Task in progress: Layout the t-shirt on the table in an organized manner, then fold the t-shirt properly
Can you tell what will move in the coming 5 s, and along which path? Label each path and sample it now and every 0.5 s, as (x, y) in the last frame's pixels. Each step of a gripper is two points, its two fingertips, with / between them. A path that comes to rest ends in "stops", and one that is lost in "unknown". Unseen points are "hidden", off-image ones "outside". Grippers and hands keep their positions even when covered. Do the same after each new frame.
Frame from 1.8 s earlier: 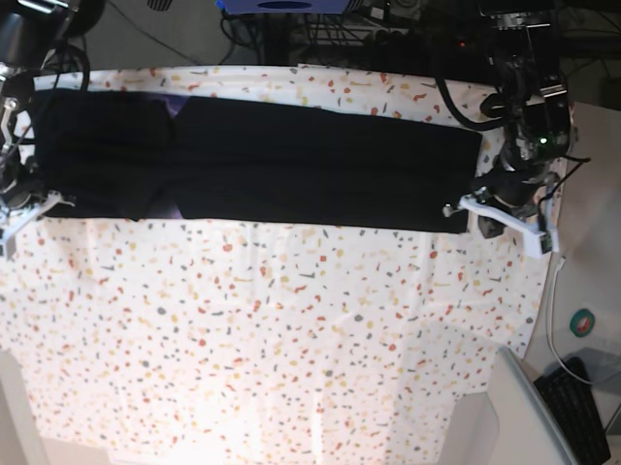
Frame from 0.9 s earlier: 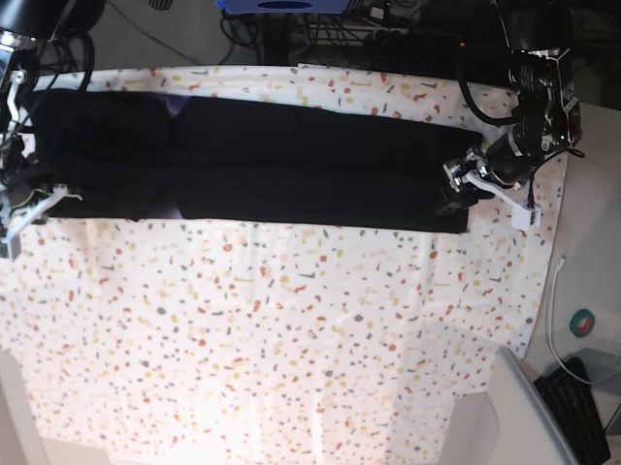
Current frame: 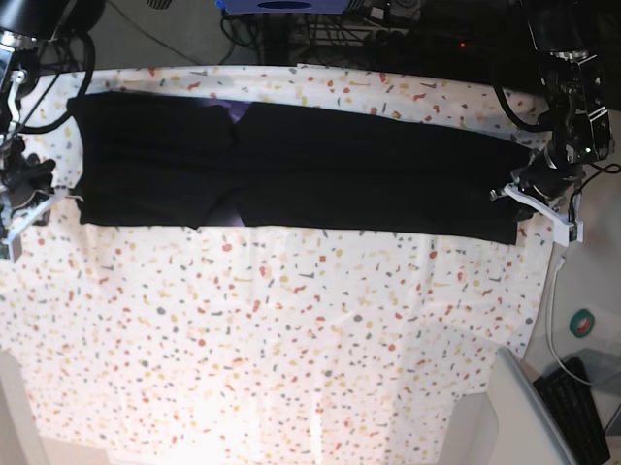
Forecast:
black t-shirt with orange and purple print: (293, 169) (261, 167) (241, 166) stops
robot's left gripper: (516, 221)/(513, 221) (430, 214)/(427, 214) (329, 208)/(326, 208) (307, 203)/(304, 203) (287, 199)/(284, 198) (290, 199)/(287, 199) (293, 203)/(266, 200) (375, 223)/(375, 223) (494, 186)/(494, 186) (428, 186)/(428, 186) (405, 191)/(405, 191)
robot's right gripper: (41, 227)/(41, 227) (40, 228)/(40, 228) (40, 228)/(40, 228) (40, 228)/(40, 228) (40, 228)/(40, 228) (40, 228)/(40, 228) (40, 228)/(40, 228) (34, 234)/(11, 219) (74, 197)/(46, 181) (116, 176)/(86, 167) (122, 176)/(92, 168)

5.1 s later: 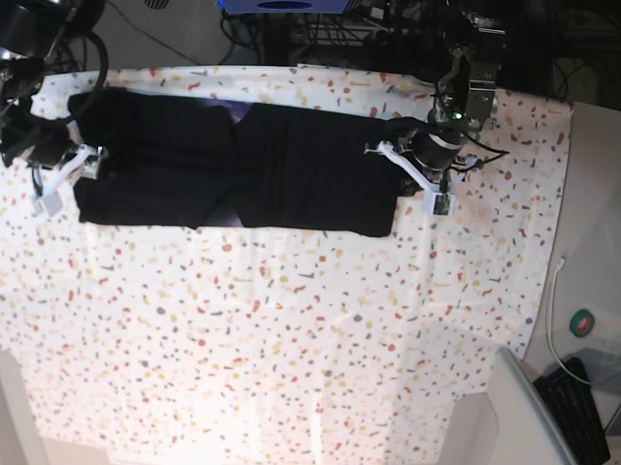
black t-shirt with orange and purple print: (237, 166) (221, 171) (180, 191) (195, 190) (203, 189) (208, 189) (212, 188) stops
robot's left gripper: (405, 192)/(405, 192) (378, 190)/(377, 190) (299, 204)/(299, 204) (285, 202)/(285, 202) (282, 198)/(282, 198) (281, 197)/(281, 197) (283, 196)/(283, 196) (384, 183)/(383, 183) (482, 182)/(482, 182) (533, 164)/(533, 164) (558, 144)/(558, 144)
robot's right gripper: (126, 178)/(98, 170) (102, 185)/(98, 183) (90, 229)/(86, 227) (160, 233)/(155, 231) (197, 228)/(192, 225) (204, 223)/(199, 220) (226, 221)/(221, 218) (277, 216)/(239, 199) (322, 210)/(279, 201) (228, 229)/(228, 229) (174, 242)/(174, 242)

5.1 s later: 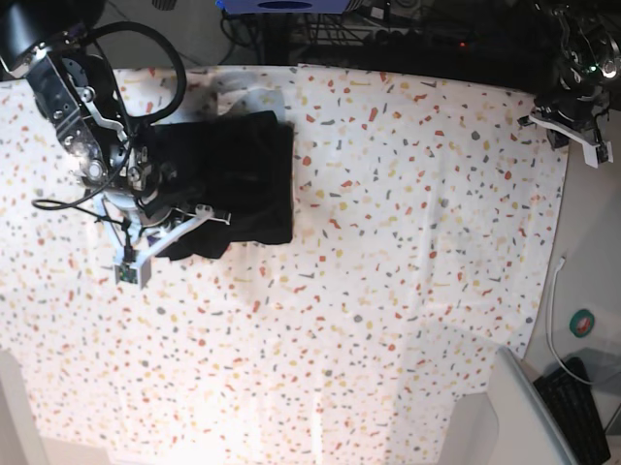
black t-shirt with orange and purple print: (215, 185) (215, 185) (219, 187) (218, 188) (218, 188) (217, 188) (219, 186) (252, 178) (269, 184) (240, 181) (234, 187)
robot's left gripper: (557, 144)/(557, 144) (556, 143)/(556, 143) (556, 144)/(556, 144) (442, 165)/(442, 165) (352, 185)/(307, 188) (312, 193)/(267, 197) (272, 195)/(253, 196) (298, 205)/(291, 200) (273, 235)/(270, 226) (230, 232)/(229, 222) (222, 235)/(221, 225)
robot's right gripper: (170, 241)/(170, 241) (228, 236)/(227, 236) (304, 245)/(304, 245) (144, 242)/(144, 242) (73, 217)/(72, 217) (68, 211)/(68, 211) (63, 211)/(62, 211) (36, 194)/(36, 194) stops

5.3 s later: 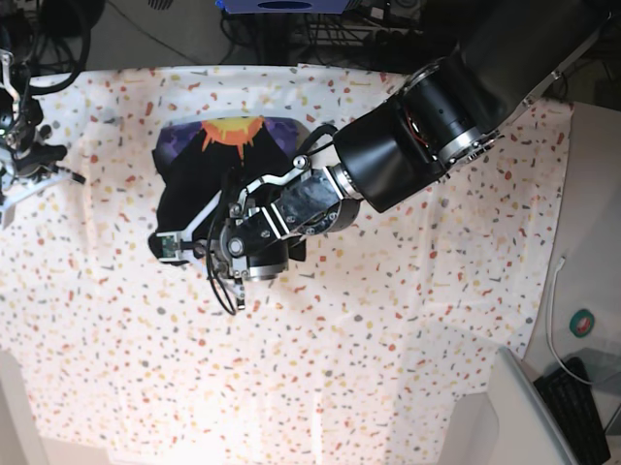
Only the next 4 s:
robot's left gripper: (221, 252)/(219, 231) (206, 305)/(201, 252) (259, 209)/(258, 209) (263, 148)/(263, 148) (293, 187)/(293, 187) (366, 61)/(366, 60) outside outside (395, 0)/(395, 0)
robot's right gripper: (38, 193)/(38, 193) (58, 192)/(58, 192) (161, 183)/(161, 183) (163, 163)/(163, 163) (151, 161)/(151, 161) (63, 41)/(63, 41) outside outside outside

